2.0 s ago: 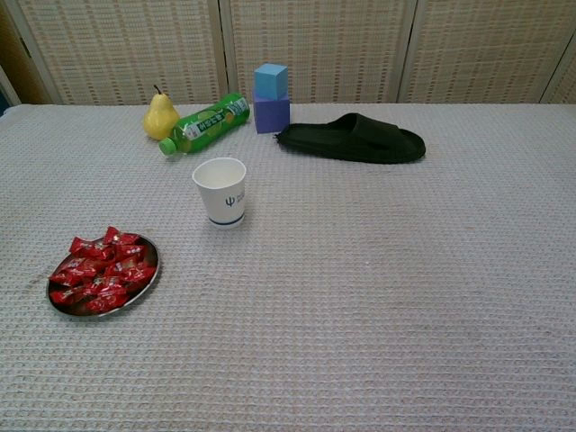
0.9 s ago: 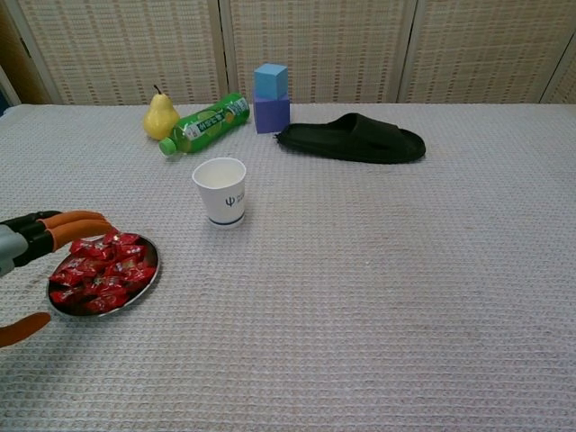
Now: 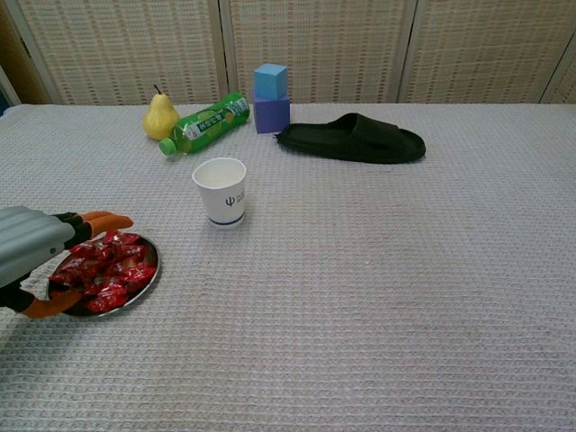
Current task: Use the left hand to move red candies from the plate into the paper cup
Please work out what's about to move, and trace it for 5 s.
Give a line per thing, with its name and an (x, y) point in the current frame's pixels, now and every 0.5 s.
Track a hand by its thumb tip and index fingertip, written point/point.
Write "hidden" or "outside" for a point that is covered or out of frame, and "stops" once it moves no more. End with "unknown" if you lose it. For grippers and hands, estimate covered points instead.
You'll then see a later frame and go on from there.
red wrapped candy: (124, 266) (122, 266) (115, 269) (110, 270) (109, 270) (103, 275) (102, 274) (100, 256) (108, 218) (150, 161) (212, 149)
red wrapped candy: (68, 295) (66, 298) hidden hidden hidden (54, 307) (64, 324) stops
red wrapped candy: (107, 301) (107, 303) (104, 305) (108, 301) (111, 299) (119, 314) (116, 318) (111, 322) (104, 326) stops
red wrapped candy: (138, 274) (136, 277) (133, 286) (136, 296) (155, 301) stops
left robot hand: (80, 293)/(132, 223) (86, 303)/(139, 244) (90, 300)/(137, 257) (96, 293)/(123, 263) (99, 291)/(120, 264) (104, 285)/(113, 266) (92, 280)/(105, 260) (96, 253)/(98, 248) (105, 211)/(106, 207) (146, 153)/(147, 148) (210, 141)/(210, 136)

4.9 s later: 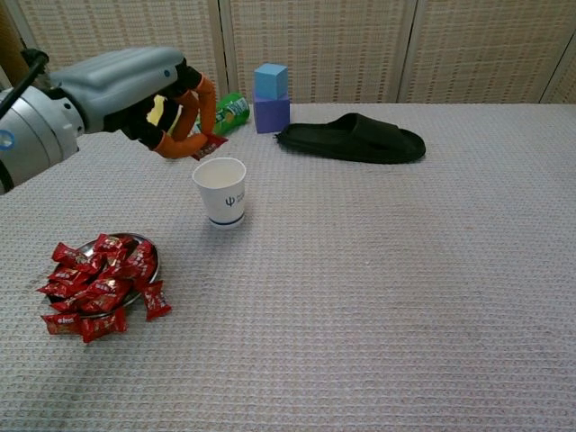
red wrapped candy: (209, 147) (223, 159) hidden hidden hidden hidden hidden hidden hidden hidden hidden
left robot hand: (206, 138)/(207, 133) (223, 152)/(223, 147) (223, 168)/(241, 148) (196, 195)/(233, 149) (82, 288)/(136, 221) (1, 343)/(58, 264) (12, 359)/(65, 284) (47, 341)/(95, 273) (49, 342)/(95, 285) (49, 347)/(94, 295) (52, 348)/(93, 301)

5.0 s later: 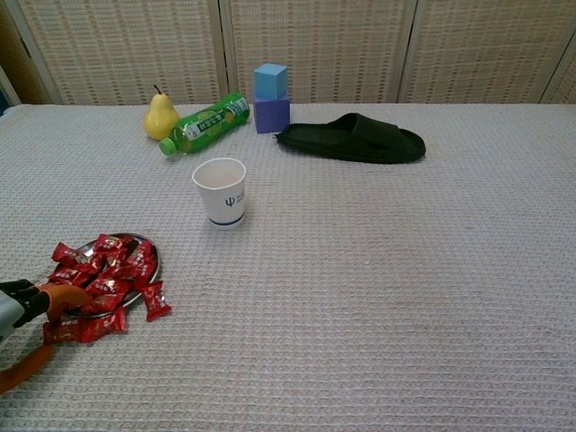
round metal plate: (104, 275) (102, 269) (120, 284) stops
red wrapped candy: (63, 331) (68, 335) (59, 338) (49, 321) (95, 221) (207, 168) (234, 160) hidden hidden hidden hidden
red wrapped candy: (104, 326) (108, 327) (101, 343) stops
red wrapped candy: (155, 301) (156, 301) (174, 303) stops
red wrapped candy: (109, 287) (101, 283) (121, 296) stops
red wrapped candy: (68, 277) (68, 272) (79, 278) stops
left robot hand: (52, 348)/(93, 301) (68, 351)/(99, 315) (67, 349)/(83, 324) (59, 331)/(74, 311) (104, 230)/(115, 209) (215, 175)/(224, 159) (243, 166)/(250, 153) (225, 166)/(247, 134) (213, 197)/(249, 148) (106, 320)/(151, 270) (68, 366)/(112, 317)

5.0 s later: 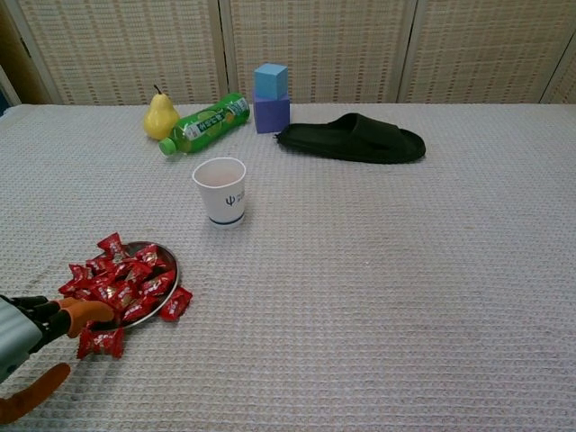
red wrapped candy: (101, 343) (108, 343) (105, 343) (92, 344) (108, 265) (181, 179) (224, 157) hidden hidden hidden hidden
red wrapped candy: (82, 277) (82, 276) (87, 267) (90, 265) (91, 266) (91, 266) (91, 266) (91, 266) (91, 266) hidden (91, 266)
left robot hand: (68, 366)/(112, 317) (96, 365)/(132, 324) (99, 361)/(126, 329) (95, 356)/(109, 335) (114, 274)/(123, 257) (186, 185)/(193, 172) (228, 162)/(236, 149) (223, 171)/(245, 142) (139, 299)/(186, 253) (137, 335)/(191, 284) (162, 326)/(212, 281)

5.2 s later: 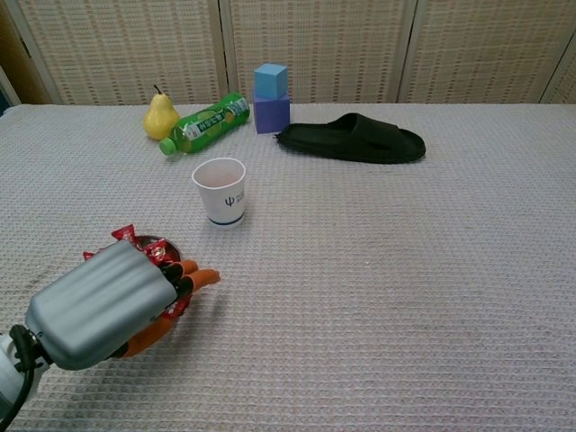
red wrapped candy: (176, 303) (171, 304) (171, 301) (197, 229) (217, 167) (214, 166) hidden hidden hidden hidden hidden
left robot hand: (173, 320)/(219, 278) (173, 319)/(209, 289) (174, 315)/(202, 289) (201, 241)/(225, 217) (221, 174)/(242, 155) (216, 166)/(239, 150) (185, 195)/(221, 150) (86, 306)/(137, 233) (91, 305)/(140, 238) (91, 302)/(135, 256) (93, 296)/(122, 278)

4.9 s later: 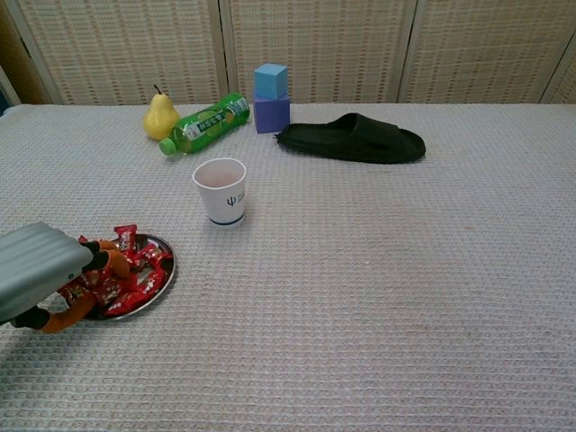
red wrapped candy: (108, 291) (106, 292) (93, 295) (97, 282) (117, 244) (212, 165) (227, 159) (222, 173) (222, 181) stops
red wrapped candy: (88, 274) (84, 278) (68, 288) (68, 274) (85, 236) (178, 157) (202, 156) (205, 169) (213, 175) stops
left robot hand: (94, 296)/(125, 276) (91, 297)/(110, 285) (85, 307)/(97, 290) (92, 291)/(101, 277) (114, 252)/(121, 239) (210, 169)/(215, 159) (226, 163)/(232, 154) (224, 174)/(237, 154) (202, 186)/(235, 140) (96, 250)/(142, 183) (79, 290)/(131, 225)

